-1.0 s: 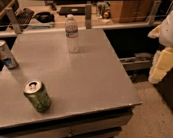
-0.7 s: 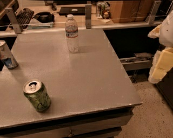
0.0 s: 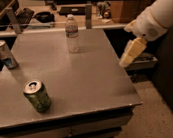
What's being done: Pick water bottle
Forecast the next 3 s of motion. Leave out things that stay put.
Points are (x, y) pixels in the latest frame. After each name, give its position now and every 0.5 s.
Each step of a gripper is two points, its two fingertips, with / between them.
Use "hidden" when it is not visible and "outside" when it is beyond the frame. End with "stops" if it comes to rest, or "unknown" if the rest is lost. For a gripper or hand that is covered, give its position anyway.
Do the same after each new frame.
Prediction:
clear plastic water bottle: (72, 35) (72, 35) (72, 35) (72, 35) (72, 35) (71, 34) (72, 30)
robot gripper: (122, 65)/(125, 29) (98, 53)/(105, 24) (84, 48)/(93, 23) (75, 45)/(84, 23) (66, 43)/(75, 24) (64, 37)/(71, 26) (65, 32)/(70, 24)

